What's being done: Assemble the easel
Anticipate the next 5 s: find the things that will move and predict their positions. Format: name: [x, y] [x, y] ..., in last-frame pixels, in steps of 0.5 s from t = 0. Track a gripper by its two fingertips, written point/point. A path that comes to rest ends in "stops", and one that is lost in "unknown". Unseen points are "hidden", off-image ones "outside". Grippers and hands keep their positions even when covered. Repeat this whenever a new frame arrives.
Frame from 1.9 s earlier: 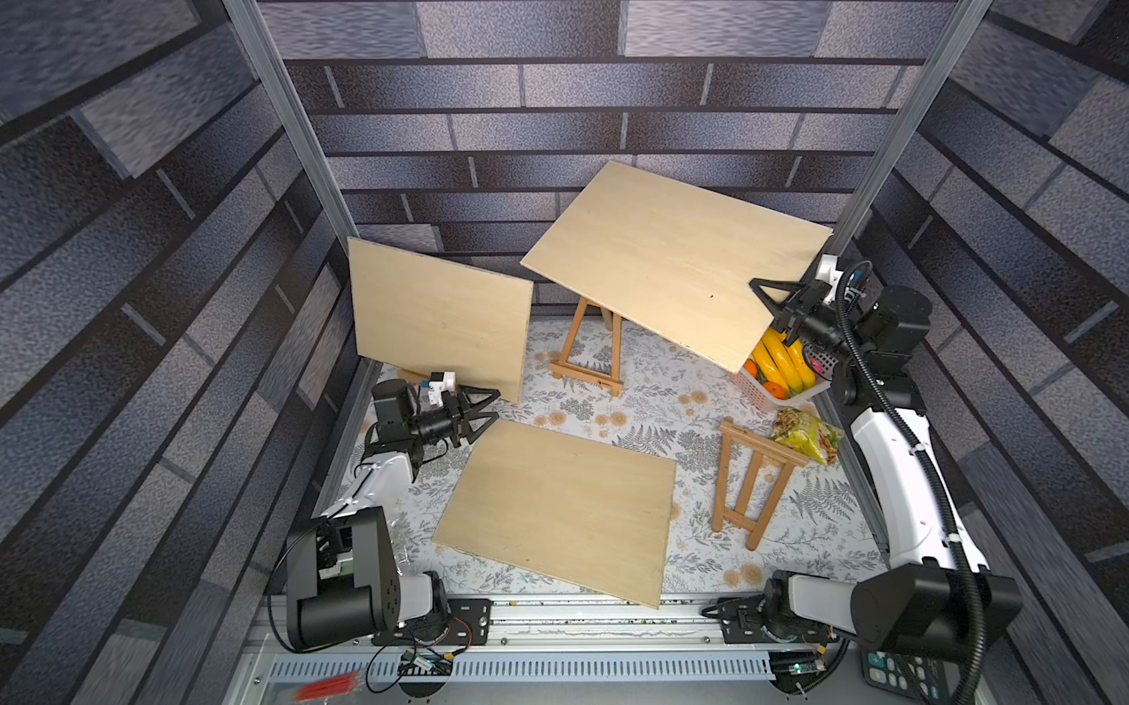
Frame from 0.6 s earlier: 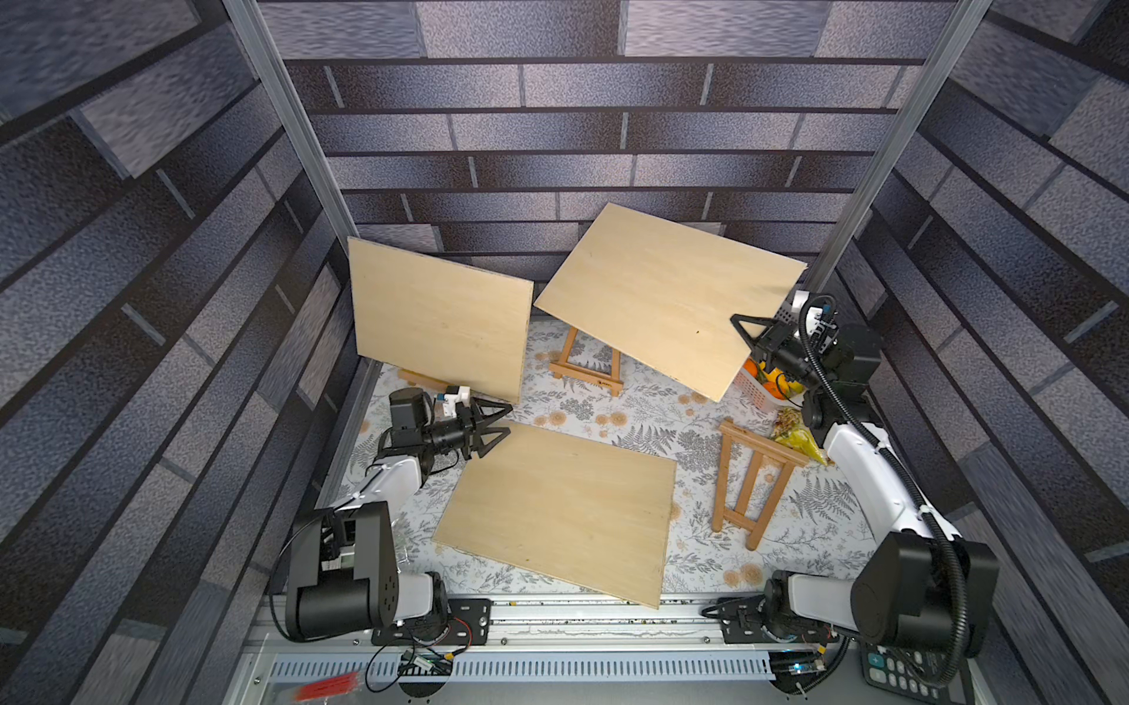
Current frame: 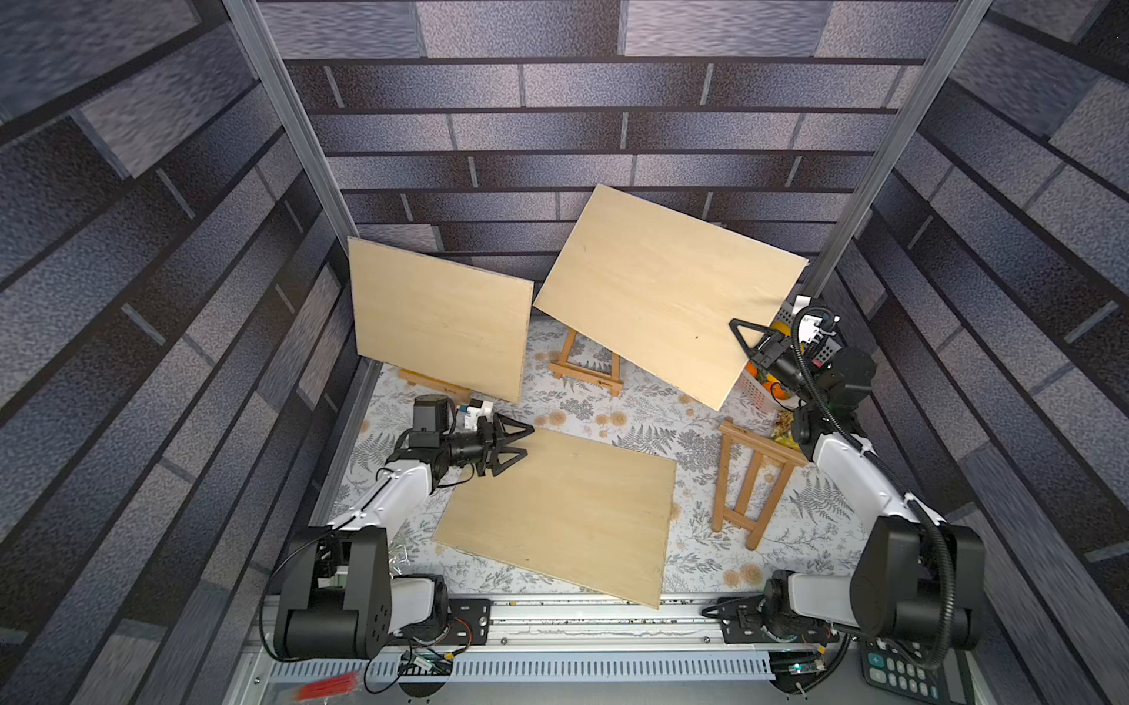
light plywood board: [669, 294] [642, 323] [634, 329] [626, 334] [627, 330] [631, 311] [633, 307] [632, 315] stops
robot's left gripper: [526, 451]/[533, 429] [528, 463]/[537, 440] [529, 471]/[538, 447] [528, 480]/[539, 456] [531, 489]/[543, 465] stops
robot's right gripper: [734, 320]/[735, 321] [711, 332]/[711, 332] [697, 333]/[698, 333] [686, 344]/[687, 343] [686, 339]/[687, 338] [687, 320]/[689, 319] [688, 319]/[690, 318] [684, 337]/[686, 336] [680, 359]/[681, 357] [672, 367]/[691, 357] [678, 370]/[706, 360]

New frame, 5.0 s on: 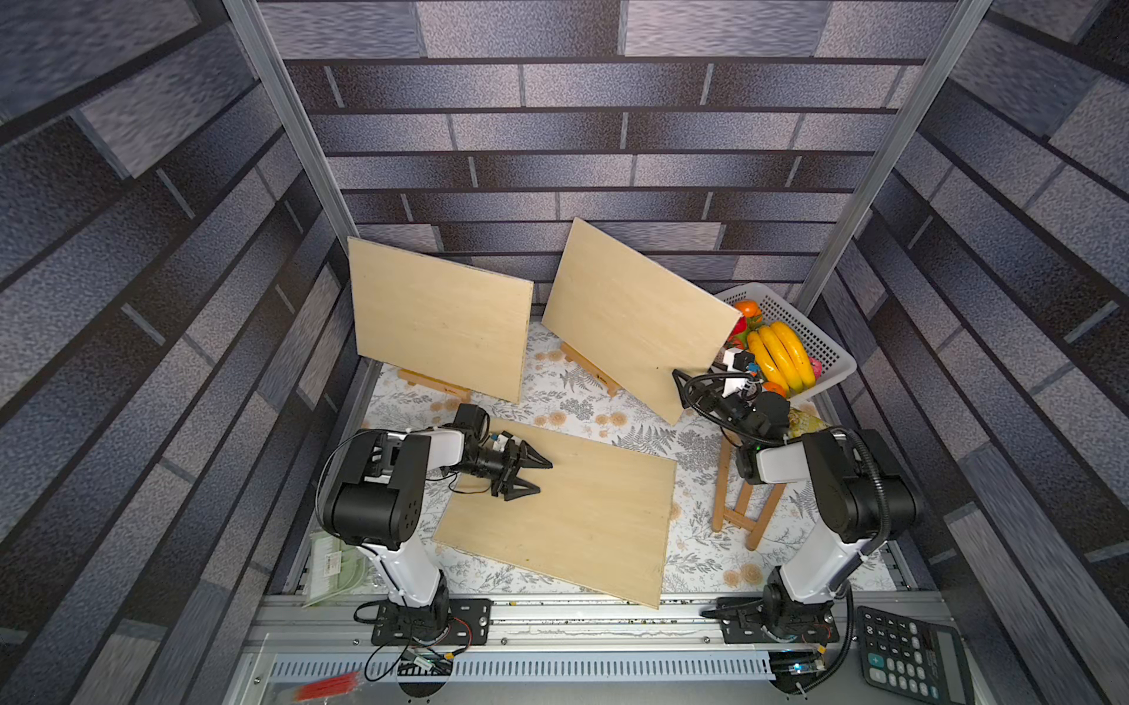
light plywood board: [637, 319] [637, 319] [637, 319] [637, 319] [637, 319] [637, 321] [633, 323] [630, 321] [621, 321] [603, 326] [600, 326]
small wooden easel: [603, 342] [603, 342] [603, 342] [603, 342] [603, 342] [602, 342] [600, 344] [595, 344] [586, 345] [571, 349] [570, 349]
robot's left gripper: [539, 489]/[551, 466] [536, 466]/[545, 444] [541, 444]/[547, 424] [538, 433]/[543, 412] [531, 436]/[537, 416] [528, 443]/[535, 422] [526, 447]/[535, 425] [525, 454]/[535, 432] stops
robot's right gripper: [678, 370]/[706, 360] [699, 369]/[729, 368] [718, 351]/[746, 369] [716, 341]/[734, 355] [708, 336]/[718, 341] [701, 342]/[704, 343] [701, 344]/[702, 344] [698, 343]/[699, 343] [687, 339]/[688, 338] [669, 341]/[670, 340] [663, 342]/[672, 336]

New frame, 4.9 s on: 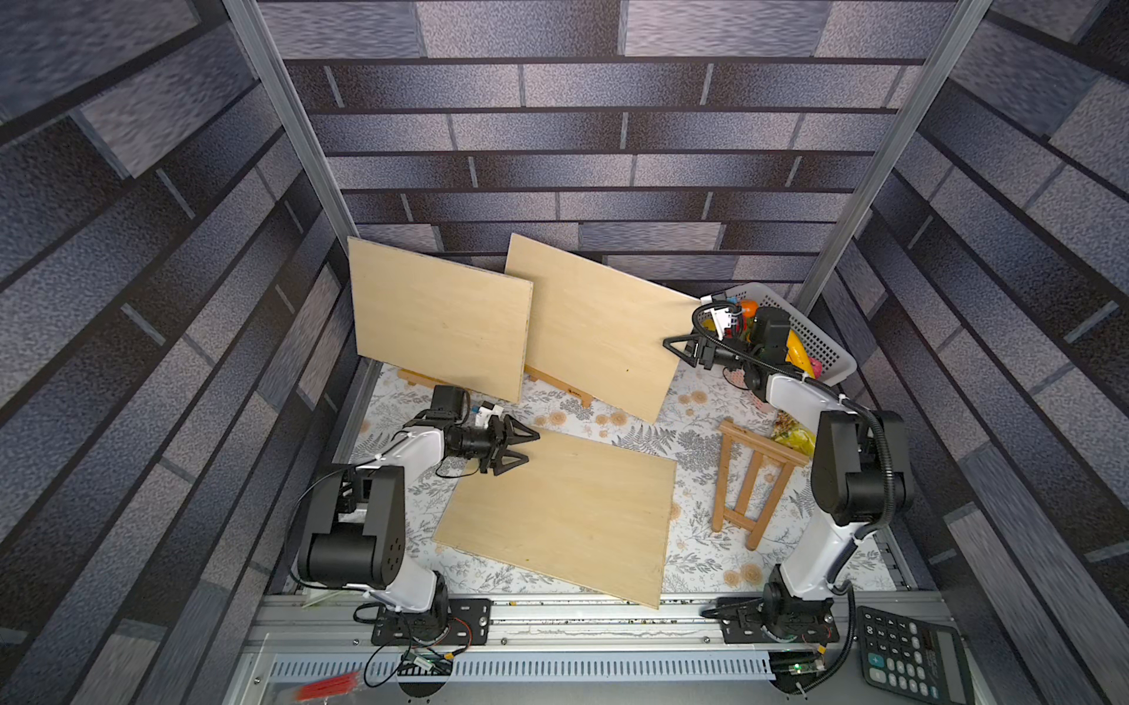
robot's left gripper: [528, 458]/[539, 436] [529, 452]/[539, 431] [534, 443]/[544, 424] [531, 445]/[546, 428] [518, 460]/[537, 442] [520, 461]/[540, 444] [526, 461]/[546, 445] [520, 464]/[541, 449] [517, 466]/[538, 451] [518, 466]/[539, 451] [543, 446]/[570, 440]
robot's right gripper: [664, 343]/[669, 338] [699, 336]/[708, 339] [734, 341]/[759, 355] [717, 425]/[748, 456] [675, 509]/[713, 538] [662, 502]/[703, 524] [699, 482]/[738, 496] [699, 483]/[727, 493] [705, 495]/[717, 498] [710, 482]/[718, 486] [713, 456]/[720, 463]

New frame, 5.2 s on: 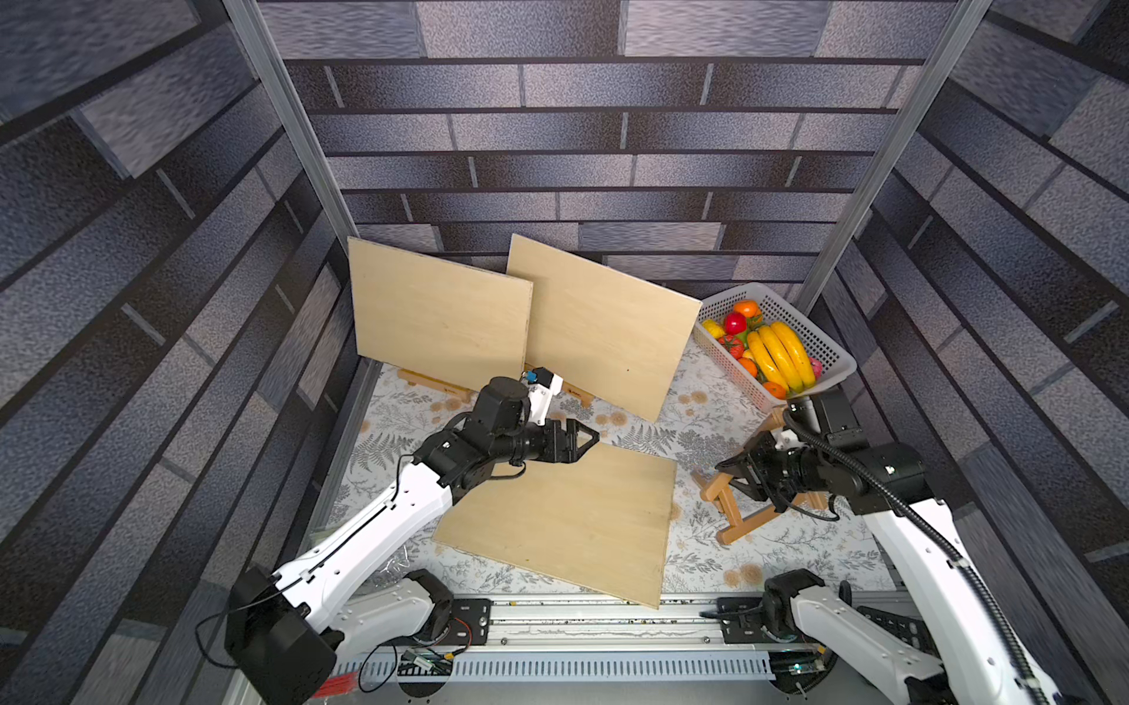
small wooden easel: [767, 478] [750, 492] [739, 449] [749, 451] [756, 461] [755, 458] [753, 457] [749, 462] [747, 465] [744, 466] [726, 472]
robot's left gripper: [567, 436]/[597, 437] [615, 424]/[648, 430] [611, 424]/[643, 428] [664, 427]/[695, 439] [690, 429]/[718, 446] [702, 432]/[722, 443] [705, 437]/[713, 441] [691, 425]/[704, 433] [696, 436]/[706, 443] [698, 442]/[705, 447] [676, 438]/[680, 441]
robot's right gripper: [720, 468]/[725, 476] [734, 444]/[731, 453] [734, 396]/[729, 402] [756, 412]/[749, 419] [758, 415]/[752, 422] [755, 412]/[749, 419] [755, 407]/[749, 414] [750, 417]/[744, 424] [748, 417]/[742, 424] [746, 417]/[740, 425] [747, 426]/[726, 455]

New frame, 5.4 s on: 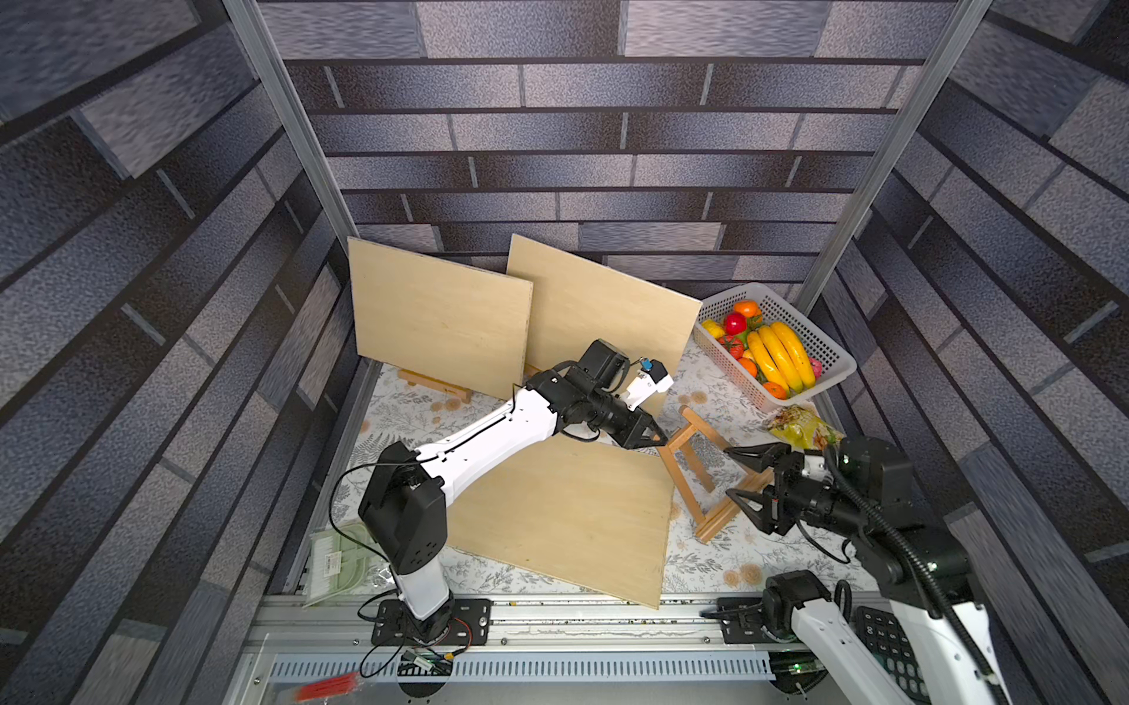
small wooden easel: [711, 476] [688, 473] [669, 502] [669, 494] [673, 501] [680, 486] [705, 460] [718, 444] [710, 455] [706, 456] [695, 461]
robot's left gripper: [661, 437]/[664, 440] [633, 413]/[636, 416] [611, 450]/[612, 455] [609, 439]/[611, 444] [615, 436]/[615, 441] [578, 388]/[601, 416] [516, 389]/[551, 395] [521, 396]/[555, 403] [564, 418]/[599, 438] [621, 436]/[665, 447] [619, 441]/[664, 452]
robot's right gripper: [726, 451]/[727, 489] [711, 410]/[734, 407] [693, 429]/[705, 415] [674, 458]/[678, 445] [662, 458]/[662, 453] [669, 455]/[672, 452] [727, 430]/[734, 428] [731, 423]/[738, 422] [729, 439]/[736, 439] [725, 443]/[731, 442] [715, 448]/[719, 447]

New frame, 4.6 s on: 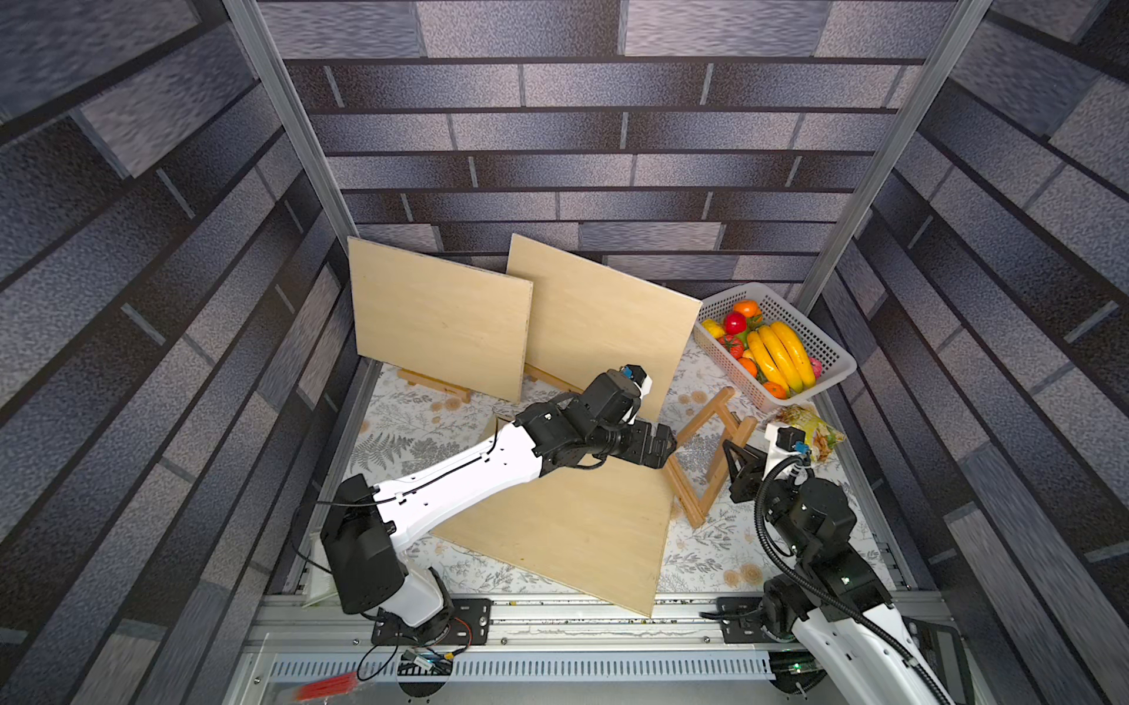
small wooden easel: [706, 456] [693, 462] [676, 471] stops
robot's left gripper: [628, 433]/[673, 444] [617, 443]/[663, 454] [605, 452]/[650, 464] [599, 449]/[644, 459] [580, 439]/[623, 444] [564, 437]/[606, 438] [544, 441]/[587, 441] [532, 449]/[575, 447] [526, 454]/[570, 452] [521, 459]/[566, 455] [519, 460]/[563, 457]
robot's right gripper: [723, 443]/[729, 442] [713, 448]/[718, 447] [699, 458]/[703, 457] [701, 476]/[731, 477] [753, 457]/[783, 484] [774, 412]/[803, 461] [781, 410]/[778, 461] [738, 441]/[732, 488] [718, 424]/[706, 466] [718, 408]/[700, 447] [721, 404]/[700, 439]

